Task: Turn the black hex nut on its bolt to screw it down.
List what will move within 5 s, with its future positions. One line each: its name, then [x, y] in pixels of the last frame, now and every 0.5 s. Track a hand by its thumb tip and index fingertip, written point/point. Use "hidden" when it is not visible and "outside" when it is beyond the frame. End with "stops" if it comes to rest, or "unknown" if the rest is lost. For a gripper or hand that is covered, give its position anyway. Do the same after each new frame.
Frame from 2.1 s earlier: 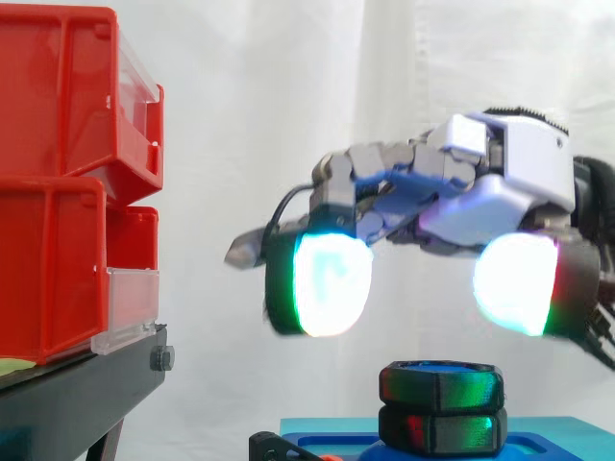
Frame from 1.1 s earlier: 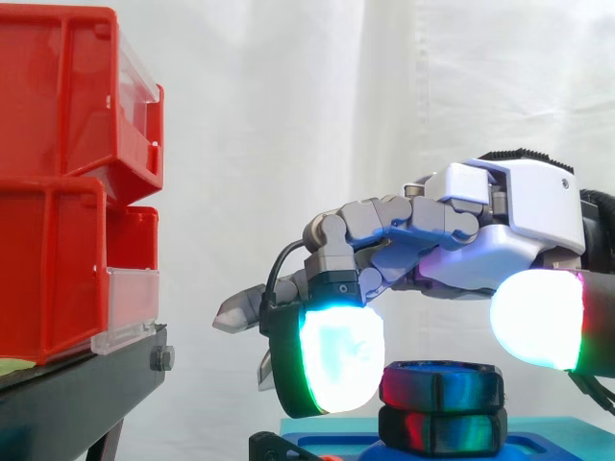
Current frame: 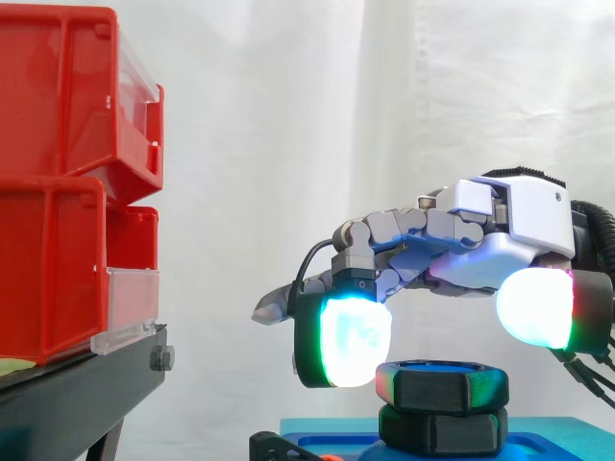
robot hand with glowing fingertips: [526, 316]/[357, 376] [526, 339]/[319, 340] [536, 400]/[300, 368] [513, 424]/[309, 387] [529, 438]/[326, 407] [537, 452]/[339, 418] [541, 458]/[345, 422] [543, 450]/[343, 422] [585, 254]/[355, 284] outside outside

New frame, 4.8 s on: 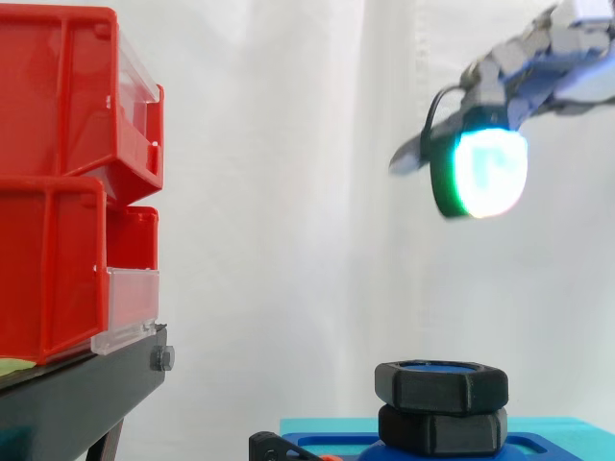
robot's hand: [551, 181] outside outside outside stops

